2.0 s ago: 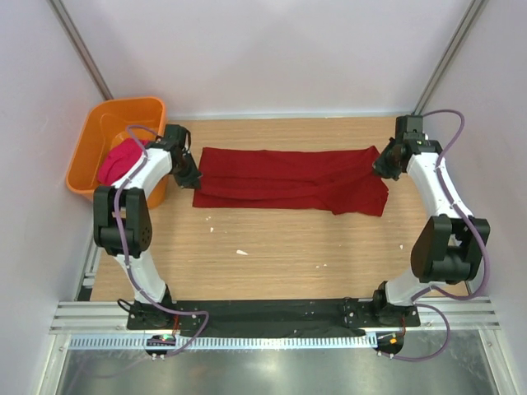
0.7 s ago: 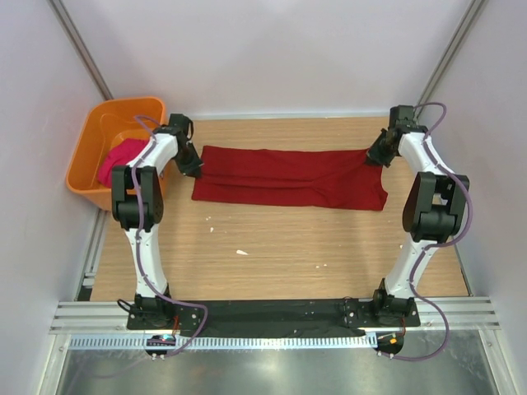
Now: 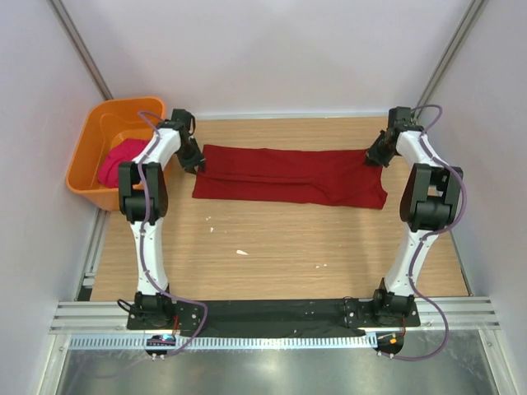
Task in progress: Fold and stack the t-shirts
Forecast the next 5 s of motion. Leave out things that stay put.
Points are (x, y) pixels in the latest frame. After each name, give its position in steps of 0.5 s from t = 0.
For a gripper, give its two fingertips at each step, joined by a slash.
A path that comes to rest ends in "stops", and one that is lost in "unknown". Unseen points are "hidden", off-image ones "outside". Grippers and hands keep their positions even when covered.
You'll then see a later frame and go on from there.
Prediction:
dark red t-shirt: (291, 176) (291, 176) (291, 177) (293, 185) (296, 204) stops
robot's left gripper: (197, 173)/(203, 170) (200, 172)/(210, 169) (212, 185)/(223, 182) (216, 206)/(228, 204) (268, 269)/(282, 271) (278, 229)/(294, 230) (274, 253)/(288, 259) (273, 255)/(286, 261) (269, 254)/(282, 262) (249, 251)/(266, 260) (258, 250)/(273, 257)
robot's right gripper: (366, 164)/(367, 164) (372, 165)/(383, 172) (360, 199)/(370, 210) (367, 192)/(377, 202) (356, 148)/(366, 155) (354, 153)/(371, 161) (322, 189)/(333, 198) (315, 188)/(323, 195) (306, 179)/(312, 184) (299, 170)/(310, 177) (322, 161)/(336, 168)

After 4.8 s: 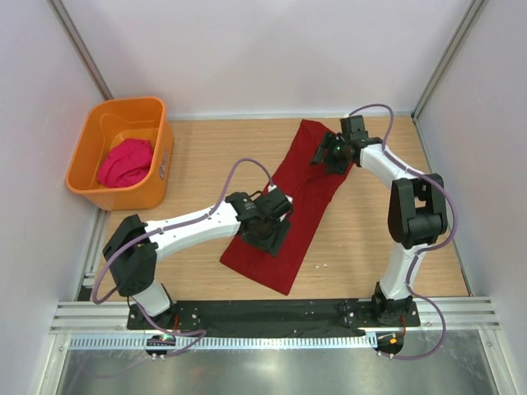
robot's left gripper: (258, 246)/(275, 254) (259, 251)/(272, 257) (255, 247)/(266, 251) (255, 250)/(265, 253) (254, 253)/(262, 256) (257, 264)/(265, 266) (288, 271)/(301, 272) (273, 240)/(289, 240) (263, 253)/(276, 251) (273, 272)/(288, 270) (262, 260)/(279, 259)
robot's right gripper: (311, 164)/(325, 171) (328, 161)/(339, 168) (328, 171)/(337, 178) (315, 177)/(322, 183) (311, 175)/(316, 180) (305, 168)/(310, 173) (293, 160)/(303, 167) (310, 156)/(323, 161) (300, 171)/(303, 173) (293, 177)/(297, 179) (319, 183)/(334, 188)

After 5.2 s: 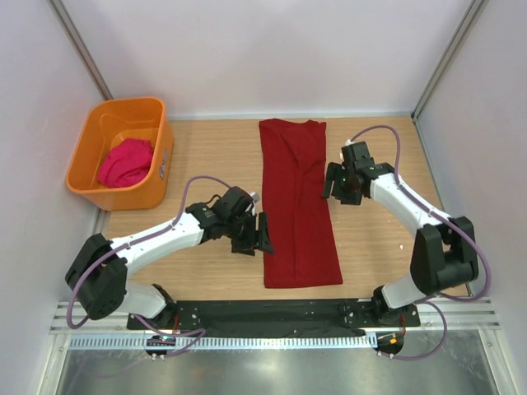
dark red t-shirt: (297, 206) (297, 206) (295, 202) (291, 194) (291, 194) (291, 194) (291, 194) (291, 195) (285, 200) (282, 183) (281, 170)
robot's left gripper: (256, 253)/(273, 251) (251, 256)/(268, 254) (249, 257)/(266, 254) (249, 253)/(266, 249) (261, 263)/(270, 258) (268, 266)/(276, 261) (269, 267)/(273, 263) (268, 267)/(268, 267) (254, 281)/(254, 281) (259, 213)/(259, 213) (256, 174)/(256, 174)
robot's right gripper: (322, 197)/(340, 201) (293, 150)/(309, 152) (281, 149)/(295, 149) (278, 142)/(297, 143) (328, 193)/(343, 196) (329, 238)/(344, 242) (331, 248)/(344, 253) (334, 256)/(336, 257) (329, 267)/(329, 267) (318, 212)/(318, 212) (309, 168)/(309, 168)

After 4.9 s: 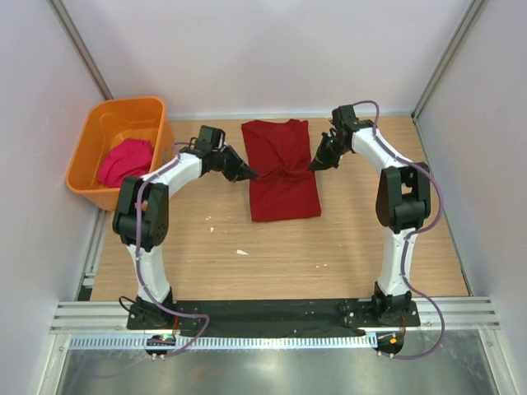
robot's left gripper: (257, 175)/(257, 175) (257, 175)/(257, 175) (256, 169)/(256, 169) (254, 167)/(254, 167) (246, 166)/(254, 156) (268, 178)/(271, 175) (276, 180)/(278, 178) (266, 162)/(269, 157) (262, 193)/(271, 187) (253, 213)/(262, 209) (255, 211)/(263, 207)
robot's right gripper: (310, 170)/(310, 170) (308, 166)/(308, 166) (309, 167)/(309, 167) (312, 162)/(312, 162) (311, 156)/(318, 161) (307, 160)/(311, 162) (294, 163)/(294, 163) (304, 150)/(304, 151) (308, 181)/(320, 185) (315, 205)/(322, 207) (317, 204)/(323, 206)

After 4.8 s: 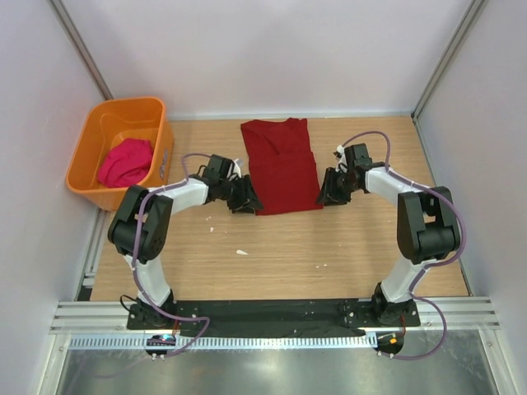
dark red t-shirt: (282, 167) (282, 167) (282, 167) (282, 167) (280, 177) (280, 206) stops
robot's left gripper: (254, 211)/(263, 207) (257, 206)/(264, 203) (257, 208)/(265, 205) (258, 209)/(258, 209) (252, 223)/(252, 223) (242, 256)/(247, 254) (238, 260)/(250, 253) (243, 266)/(255, 253) (252, 267)/(259, 253) (248, 269)/(261, 252) (255, 267)/(264, 253)
robot's right gripper: (317, 202)/(324, 204) (316, 205)/(322, 207) (315, 205)/(321, 207) (317, 206)/(318, 206) (320, 218)/(320, 218) (320, 252)/(322, 253) (322, 256)/(334, 260) (317, 253)/(326, 260) (320, 251)/(329, 258) (317, 249)/(330, 256) (315, 249)/(324, 254)

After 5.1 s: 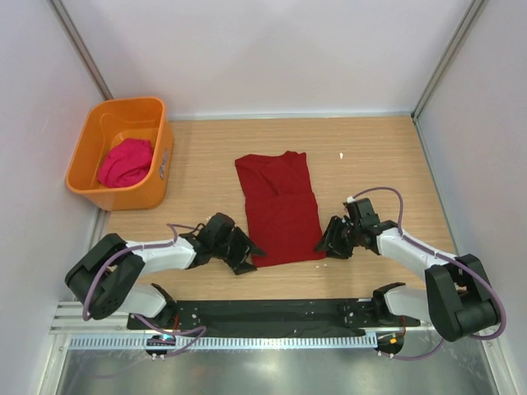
dark red t-shirt: (280, 209) (279, 210) (274, 231) (269, 241) (268, 226) (267, 212) (266, 200) (267, 181) (273, 172) (273, 175) (280, 196)
robot's left gripper: (256, 267)/(264, 254) (260, 261)/(260, 261) (247, 280)/(248, 280) (238, 286)/(238, 286) (235, 236)/(235, 236) (236, 201)/(236, 200) (242, 182)/(242, 182) (246, 151)/(248, 149) (230, 157)/(244, 148) (239, 179)/(252, 173) (256, 232)/(271, 227)
robot's right gripper: (315, 250)/(323, 254) (316, 255)/(316, 255) (314, 277)/(314, 277) (306, 279)/(306, 279) (304, 236)/(304, 236) (300, 204)/(300, 204) (301, 185)/(301, 185) (303, 163)/(305, 164) (314, 144)/(324, 155) (303, 169)/(315, 179) (306, 201)/(319, 211)

